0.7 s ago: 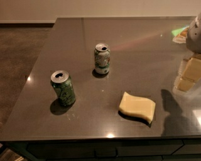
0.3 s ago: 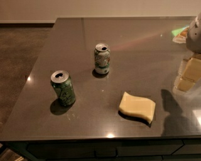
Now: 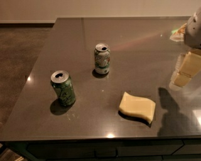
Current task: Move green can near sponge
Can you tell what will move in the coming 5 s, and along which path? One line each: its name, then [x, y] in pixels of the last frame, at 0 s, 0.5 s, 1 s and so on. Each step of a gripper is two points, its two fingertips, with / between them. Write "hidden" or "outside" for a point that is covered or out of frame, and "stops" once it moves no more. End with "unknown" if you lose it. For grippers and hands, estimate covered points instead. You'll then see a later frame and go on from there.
green soda can: [63, 88] [63, 88] [63, 88] [63, 88] [63, 88] [63, 88] [63, 88] [64, 88] [65, 87] [69, 84] [83, 79]
robot gripper: [174, 87]/[172, 38] [152, 81]/[151, 35] [128, 84]/[127, 36] [105, 92]/[103, 40] [85, 99]/[85, 46] [68, 107]/[70, 53] [60, 110]/[64, 58] [58, 107]/[62, 63] [62, 98]/[64, 71] [67, 89]/[69, 73] [81, 84]/[83, 68]

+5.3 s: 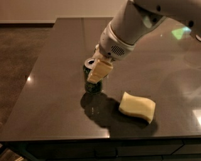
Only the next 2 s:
green soda can: [93, 76] [101, 79] [108, 83] [111, 84] [112, 82]
robot gripper: [91, 81]/[93, 65] [100, 84]/[102, 68] [106, 88]/[108, 71] [110, 89]/[112, 73] [110, 86]/[112, 71]

